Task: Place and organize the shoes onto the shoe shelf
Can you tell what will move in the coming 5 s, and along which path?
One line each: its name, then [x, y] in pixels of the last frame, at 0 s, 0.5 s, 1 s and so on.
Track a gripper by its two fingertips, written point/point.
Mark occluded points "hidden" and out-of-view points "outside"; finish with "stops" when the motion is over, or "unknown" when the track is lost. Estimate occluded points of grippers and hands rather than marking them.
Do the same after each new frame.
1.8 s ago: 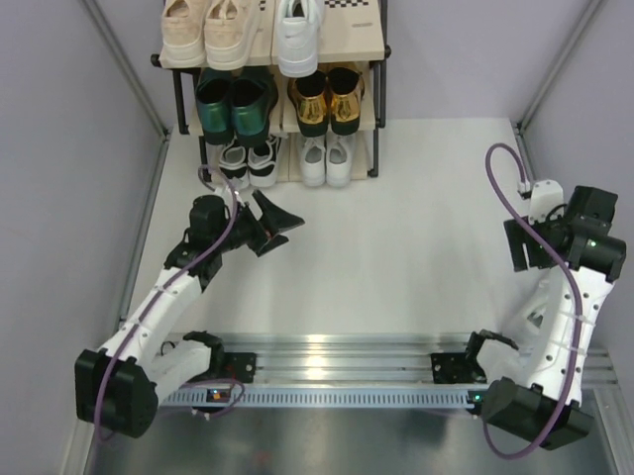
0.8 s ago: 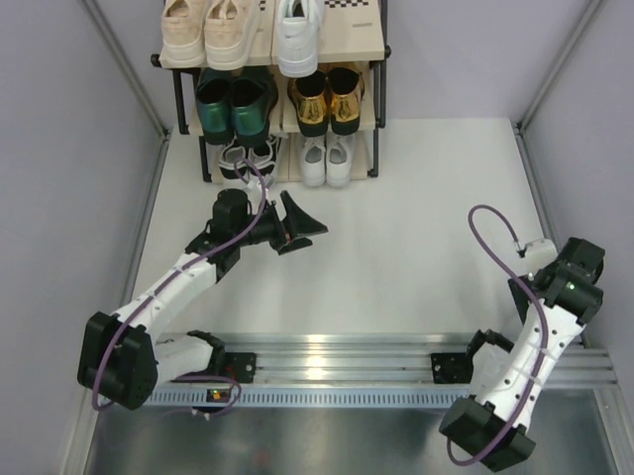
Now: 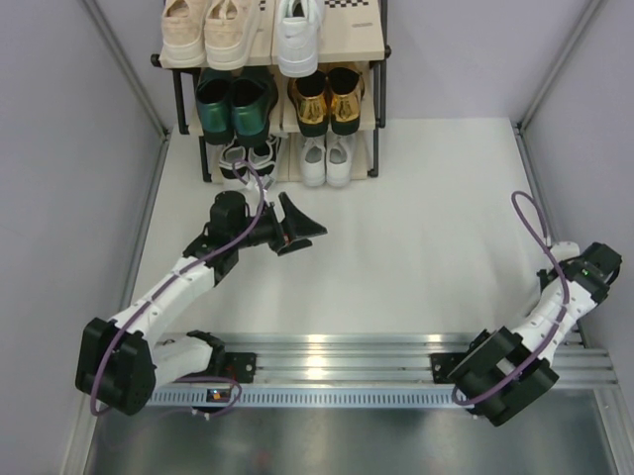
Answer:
white lace-up sneaker: [540, 305] [516, 261] [419, 235] [390, 237] [377, 238] [361, 240] [332, 231] [331, 220] [331, 217] [328, 221] [330, 224]
left gripper: [327, 232]/[312, 243] [327, 224]/[315, 237] [355, 216]/[345, 227] [366, 214]/[356, 223] [358, 212]/[347, 222] [341, 213]/[329, 226] [308, 207]/[296, 227] [305, 195]/[293, 218] [307, 191]/[295, 214] [308, 193]/[296, 212] [312, 196]/[298, 212]
right gripper: [542, 297]/[548, 295] [531, 282]/[536, 279] [445, 238]/[446, 233] [414, 232]/[416, 226] [403, 236]/[405, 229] [387, 247]/[389, 219] [379, 248]/[391, 218] [363, 248]/[383, 215] [359, 248]/[374, 215] [367, 251]/[370, 218] [361, 246]/[364, 226]

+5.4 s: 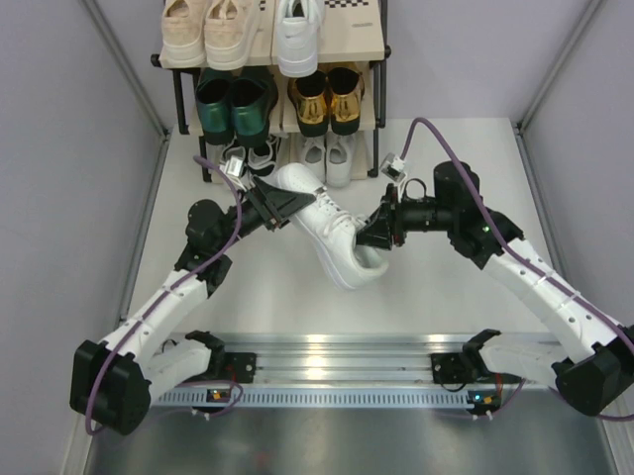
white lace-up sneaker: [333, 227] [332, 209] [363, 142] [362, 71] [361, 25] [358, 22] [354, 22] [355, 18] [355, 15] [350, 18] [345, 23]
left gripper: [316, 198]/[300, 213] [312, 178]/[299, 198] [285, 159]/[275, 175] [275, 182]/[265, 197] [268, 197]/[258, 211] [264, 199]/[254, 214] [260, 200]/[250, 216] [255, 200]/[245, 218] [252, 201]/[243, 219] stops
right gripper: [356, 240]/[359, 234] [359, 218]/[361, 212] [401, 160]/[403, 153] [387, 85]/[389, 79] [378, 37]/[380, 30] [374, 32]/[375, 24] [373, 41]/[369, 13] [370, 34]/[365, 6] [365, 27]/[360, 1] [354, 40]/[342, 4] [346, 49]/[332, 10]

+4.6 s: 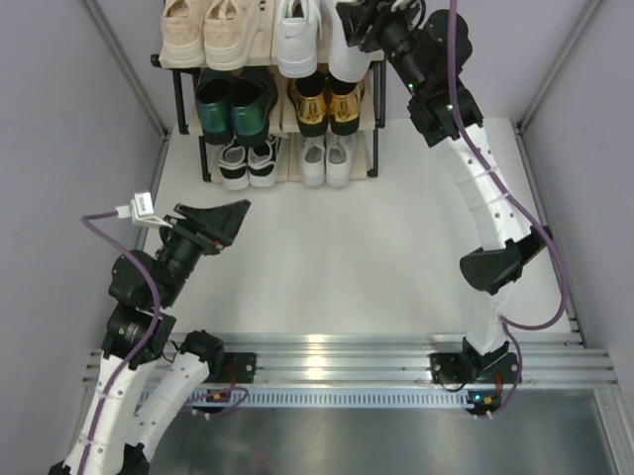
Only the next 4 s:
left gripper: [250, 202]/[242, 220] [250, 202]/[241, 220] [245, 205]/[236, 224] [248, 206]/[239, 224] [252, 207]/[242, 225] [253, 206]/[244, 223] [256, 205]/[246, 222] [251, 203]/[243, 223] [235, 199]/[232, 225]
right gripper: [351, 46]/[337, 6] [345, 50]/[330, 11] [341, 48]/[326, 6] [373, 81]/[351, 50] [358, 91]/[336, 67] [355, 88]/[332, 64] [362, 97]/[338, 71] [410, 143]/[391, 118] [465, 202]/[457, 176]

